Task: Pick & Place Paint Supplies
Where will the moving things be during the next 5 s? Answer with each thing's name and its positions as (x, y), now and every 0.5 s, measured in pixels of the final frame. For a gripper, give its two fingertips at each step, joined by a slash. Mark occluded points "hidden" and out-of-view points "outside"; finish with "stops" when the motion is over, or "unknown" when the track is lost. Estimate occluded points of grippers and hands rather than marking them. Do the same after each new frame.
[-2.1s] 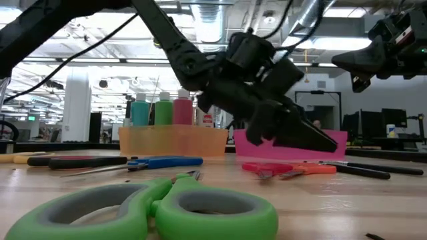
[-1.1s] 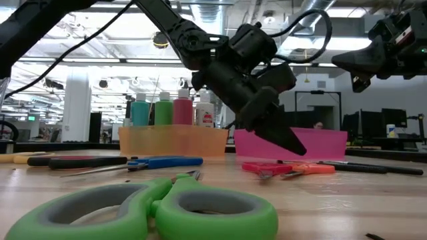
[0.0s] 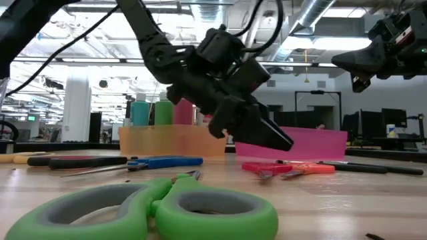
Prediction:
black paintbrush with narrow ferrule: (335, 166) (335, 166) (335, 165) (323, 122) hidden hidden hidden hidden hidden hidden hidden
robot's left gripper: (291, 143)/(288, 146) (283, 162)/(281, 165) (282, 163)/(281, 164) (283, 139)/(283, 139) (219, 15)/(219, 15) outside outside outside outside outside outside

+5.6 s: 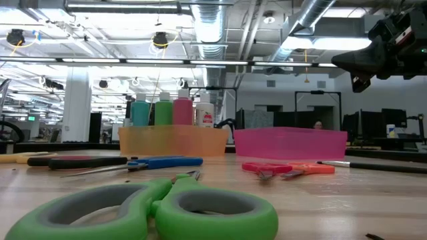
robot's left gripper: outside (224, 31)/(224, 31) (290, 77)/(290, 77) (312, 115)/(312, 115) (327, 152)/(327, 152) (332, 153)/(332, 153) (319, 143)/(319, 143) (320, 154)/(320, 154) (319, 161)/(319, 161) (322, 154)/(322, 154) (328, 109)/(333, 111)

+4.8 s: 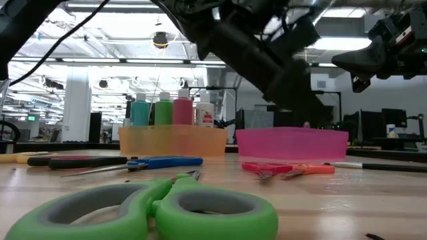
black paintbrush with wide ferrule: (381, 167) (381, 167) (381, 167) (381, 167) (381, 167) (381, 166) (381, 148) (380, 122) hidden hidden hidden
robot's left gripper: (324, 117)/(328, 118) (335, 138)/(341, 143) (331, 141)/(336, 144) (323, 148)/(329, 150) (325, 161)/(331, 165) (326, 163)/(327, 164) (329, 163)/(329, 163) (309, 84)/(309, 84) outside outside outside

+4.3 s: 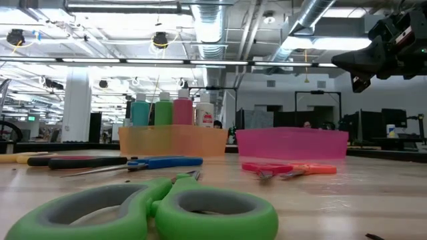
robot's left gripper: outside outside outside outside outside outside outside outside (140, 69)/(137, 68) (118, 75)/(116, 73) (135, 78)/(135, 77)

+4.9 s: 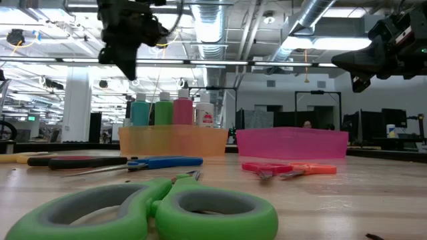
yellow-handled scissors: (32, 158) (32, 158) (32, 158) (32, 158) (32, 158) (32, 158) (36, 158) (47, 156) (66, 147) (98, 118) (136, 77)
robot's left gripper: (129, 79)/(129, 79) (111, 85)/(112, 85) (86, 102)/(87, 102) (88, 109)/(103, 111) (67, 128)/(97, 133) (47, 143)/(76, 148) (52, 157)/(72, 159) (67, 164)/(78, 165) (83, 160)/(84, 160) (112, 119)/(113, 119) (160, 56)/(160, 55)

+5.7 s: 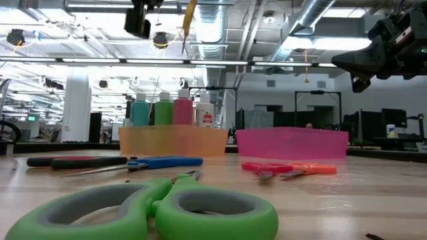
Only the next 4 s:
yellow-handled scissors: (189, 20) (198, 13) (213, 18) (234, 40) (250, 63) (255, 85) (261, 107) (267, 109) (283, 105)
robot's left gripper: outside outside outside (240, 35)/(240, 34) (263, 53)/(263, 53) (268, 94)/(268, 93) (268, 122)/(268, 122) (272, 113)/(273, 113) (288, 105)/(289, 105)

